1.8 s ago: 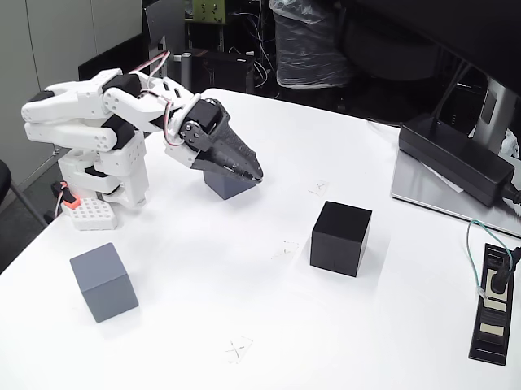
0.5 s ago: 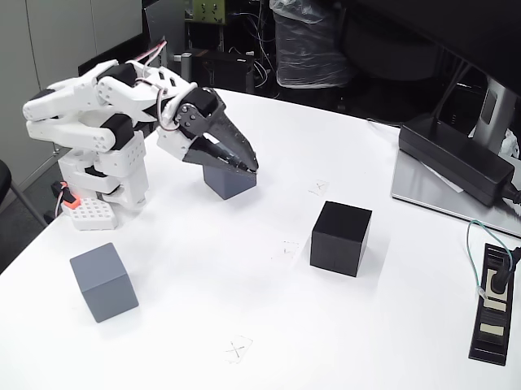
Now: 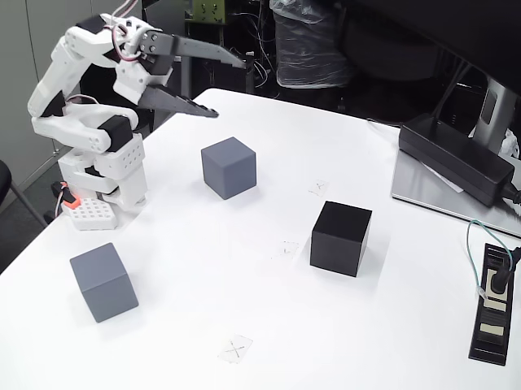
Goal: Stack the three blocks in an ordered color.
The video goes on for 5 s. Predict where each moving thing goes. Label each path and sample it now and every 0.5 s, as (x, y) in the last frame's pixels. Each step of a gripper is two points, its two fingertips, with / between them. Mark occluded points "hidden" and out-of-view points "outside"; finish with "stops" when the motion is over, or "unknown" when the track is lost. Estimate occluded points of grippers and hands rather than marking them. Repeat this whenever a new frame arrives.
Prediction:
gripper: (223, 118)/(245, 75) (158, 86)/(191, 51) (122, 126)/(171, 105) (43, 195)/(92, 190) (24, 209)/(83, 204) (38, 254)/(99, 245) (60, 259)/(123, 246) (66, 282)/(131, 272) (62, 285)/(126, 277) (73, 287)/(134, 277) (72, 290)/(118, 282)

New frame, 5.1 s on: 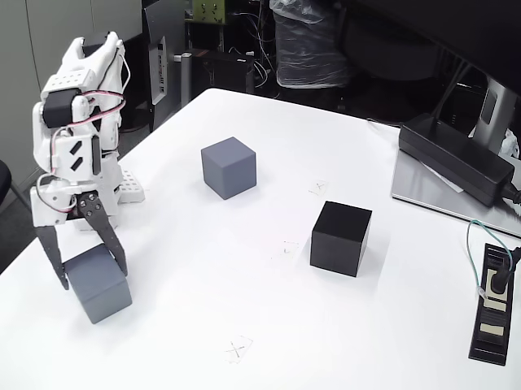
gray cube: (98, 284) (125, 260) (207, 136) (217, 103) (226, 104) (234, 113) (234, 118) (233, 126) (233, 126) (233, 126) (231, 132)
gripper: (69, 290)/(116, 282) (96, 271)/(147, 258) (185, 151)/(228, 126) (217, 106)/(236, 79) (242, 129)/(252, 102) (240, 133)/(249, 107) (235, 135)/(241, 110) (232, 142)/(239, 116) (232, 141)/(239, 113) (232, 140)/(238, 112) (230, 138)/(239, 104)

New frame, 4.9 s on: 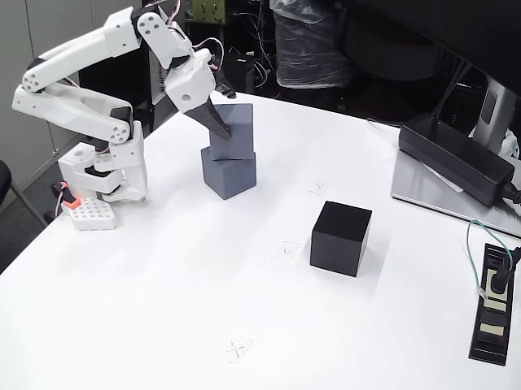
gripper: (231, 139)/(239, 107) (240, 116)/(247, 81) (258, 89)/(276, 54) (282, 144)/(296, 118) (301, 157)/(316, 139) (294, 194)/(311, 168) (319, 223)/(337, 183) (336, 217)/(344, 178) (345, 239)/(359, 197) (335, 248)/(350, 205) (328, 251)/(343, 208)

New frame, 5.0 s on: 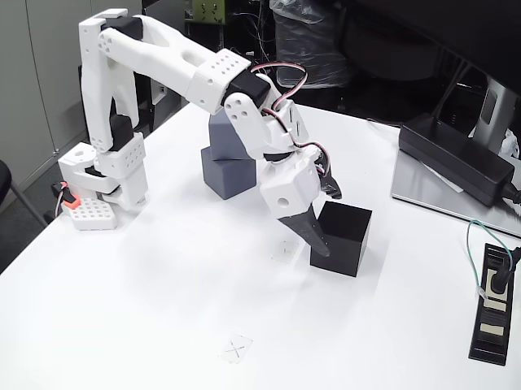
black cube: (341, 238) (344, 246) (343, 246) (343, 242) (331, 213) (300, 151) (272, 84) (264, 62) (253, 69) (240, 80) (234, 90)
gripper: (328, 251)/(343, 208) (338, 253)/(348, 223) (333, 256)/(344, 226) (334, 254)/(344, 224) (346, 219)/(356, 190) (294, 142)/(303, 119) (263, 75)/(270, 57) (262, 53)/(266, 32) (253, 67)/(257, 46) (234, 84)/(240, 62) (231, 94)/(237, 71)

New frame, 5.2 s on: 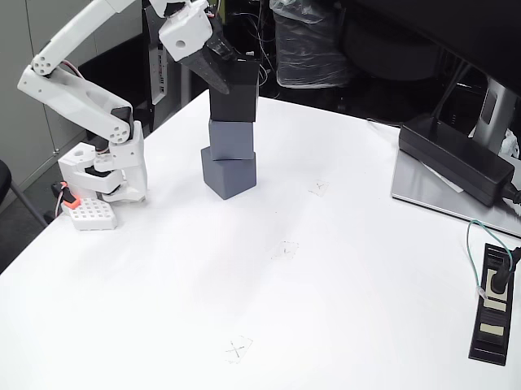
gripper: (231, 94)/(237, 71) (231, 94)/(237, 71) (230, 93)/(238, 66) (207, 19)/outside (186, 15)/(186, 14) (182, 24)/(184, 19) (226, 110)/(227, 105) (256, 185)/(258, 182) (253, 189)/(254, 187) (253, 189)/(254, 187) (258, 180)/(260, 177)

